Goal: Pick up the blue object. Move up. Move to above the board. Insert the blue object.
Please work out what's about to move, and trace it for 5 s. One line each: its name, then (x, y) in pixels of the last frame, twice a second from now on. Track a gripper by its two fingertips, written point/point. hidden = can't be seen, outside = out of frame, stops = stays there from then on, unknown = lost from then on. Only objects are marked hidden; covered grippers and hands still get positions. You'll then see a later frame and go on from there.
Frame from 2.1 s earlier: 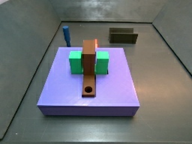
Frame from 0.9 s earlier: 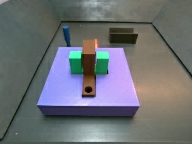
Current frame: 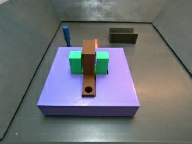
gripper: (100, 1)/outside (99, 3)/(80, 1) (98, 4)/(80, 3) (98, 5)/(79, 3) (95, 17)/(75, 15) (82, 21)/(61, 19) (77, 27)/(55, 26) (74, 31)/(52, 29) (74, 31)/(53, 30) (75, 35)/(54, 34) (71, 36)/(58, 35)

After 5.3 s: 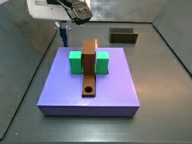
gripper: (69, 36)/(59, 36) (69, 37)/(60, 36) (68, 37)/(58, 37) (68, 31)/(58, 31) outside outside outside outside outside outside outside

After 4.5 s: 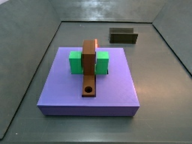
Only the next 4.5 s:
blue peg: hidden hidden hidden hidden (87, 2) (87, 22) (86, 50) (87, 64) (87, 70) (87, 74)
gripper: outside outside outside outside outside (99, 17)/(75, 17) (95, 50)/(75, 48) (97, 63)/(78, 61) (96, 68)/(78, 66) (95, 72)/(77, 70)

